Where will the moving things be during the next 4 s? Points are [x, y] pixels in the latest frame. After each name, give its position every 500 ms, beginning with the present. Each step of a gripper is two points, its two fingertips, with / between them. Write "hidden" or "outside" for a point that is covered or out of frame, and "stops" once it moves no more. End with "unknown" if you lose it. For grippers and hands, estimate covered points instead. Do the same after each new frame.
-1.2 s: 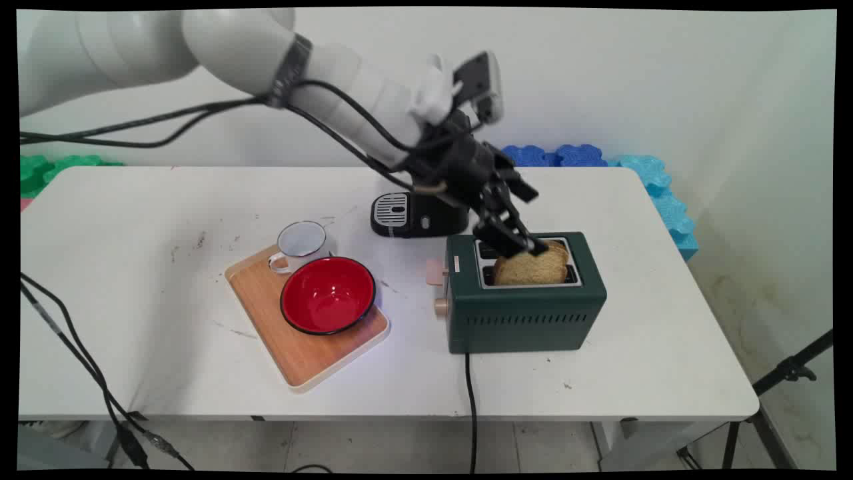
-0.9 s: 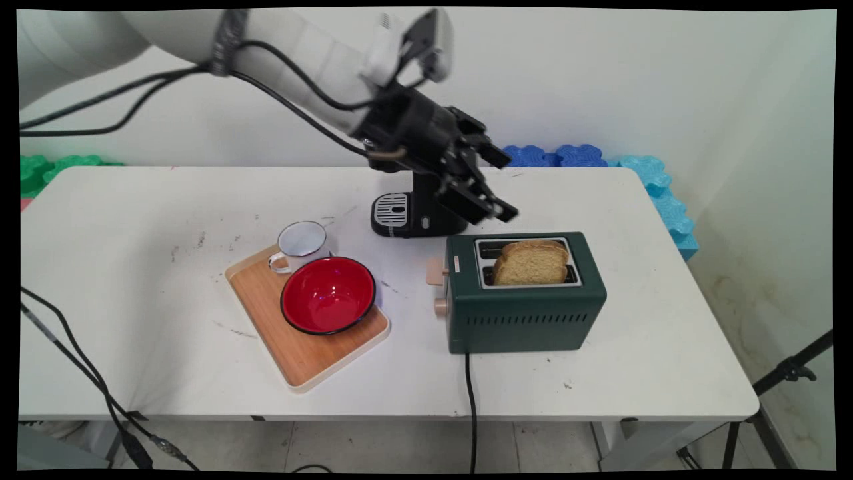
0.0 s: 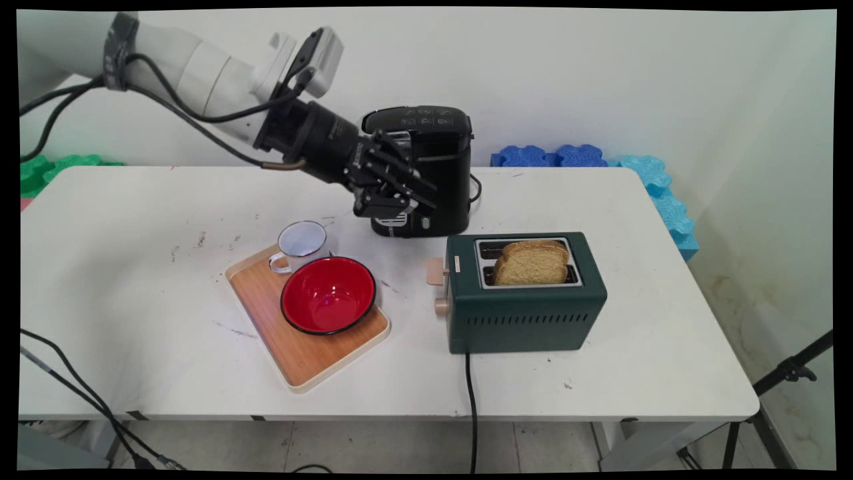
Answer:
slice of bread: [530, 267] [530, 267] [530, 267] [530, 267] [530, 267] [530, 270] [530, 275] [529, 280] [528, 285]
beige toaster lever: [435, 271] [435, 271] [435, 271] [435, 271] [435, 271] [435, 275] [435, 281] [435, 287] [435, 292]
black robot gripper: [435, 205]/[435, 189] [427, 222]/[428, 214] [425, 241]/[426, 235] [425, 253]/[428, 246] [431, 262]/[434, 255] [434, 269]/[437, 262] [435, 275]/[437, 268] [435, 280]/[437, 274] [435, 285]/[437, 279]

